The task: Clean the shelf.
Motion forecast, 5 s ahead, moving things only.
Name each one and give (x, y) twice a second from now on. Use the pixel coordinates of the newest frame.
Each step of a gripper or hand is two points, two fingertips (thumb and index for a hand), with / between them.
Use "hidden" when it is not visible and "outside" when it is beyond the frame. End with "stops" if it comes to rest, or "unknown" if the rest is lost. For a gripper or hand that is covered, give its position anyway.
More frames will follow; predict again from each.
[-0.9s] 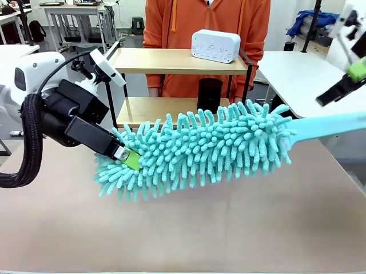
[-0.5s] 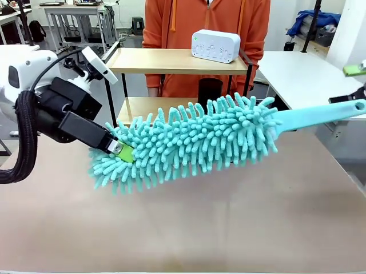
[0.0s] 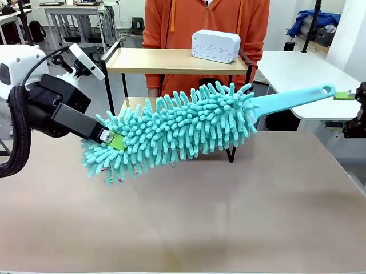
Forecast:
turquoise microfiber duster: (197, 128) (200, 130) (156, 83) (0, 20) (14, 47) (29, 89) (34, 103) (34, 100) (34, 99) (42, 82) (74, 52)
hand on the left: (158, 111)/(155, 119) (158, 111)/(154, 119) outside (157, 111)/(154, 119) (156, 110)/(153, 118) (111, 96)/(111, 106) (83, 84)/(83, 96) (82, 87)/(83, 94) (82, 85)/(83, 92) (87, 77)/(88, 84) (109, 70)/(109, 77)
hand on the right: outside outside (232, 112)/(233, 120) (232, 112)/(233, 120) (231, 113)/(232, 120) (229, 112)/(230, 120) (227, 111)/(228, 119) (226, 110)/(228, 118) (226, 110)/(228, 118) (226, 110)/(227, 118) (224, 105)/(224, 112)
robot's left gripper: (129, 147)/(132, 149) (130, 149)/(133, 151) (108, 112)/(111, 114) outside outside (10, 101)/(10, 107) (14, 104)/(14, 110) (14, 104)/(13, 110) (10, 96)/(10, 115) (6, 89)/(7, 116) (30, 107)/(39, 145)
robot's right gripper: (325, 125)/(333, 96) (327, 117)/(335, 89) stops

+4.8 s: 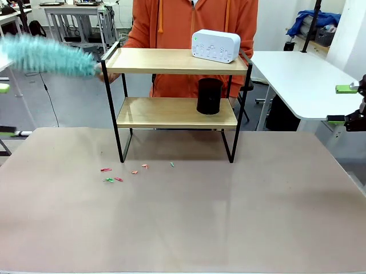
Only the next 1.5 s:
turquoise microfiber duster: (54, 58) (103, 43) (142, 31) (146, 30)
hand on the left: (96, 68)/(97, 75) (128, 74)/(128, 80) (156, 78)/(154, 83) (160, 76)/(158, 82)
hand on the right: (225, 110)/(226, 118) (223, 97)/(221, 104) (221, 86)/(217, 92) (220, 86)/(217, 92)
robot's left gripper: (7, 91)/(15, 129) (86, 138)/(83, 167) (96, 140)/(91, 167) (95, 140)/(90, 167)
robot's right gripper: (327, 118)/(335, 90) (299, 137)/(307, 107) (292, 143)/(298, 112) (294, 142)/(301, 112)

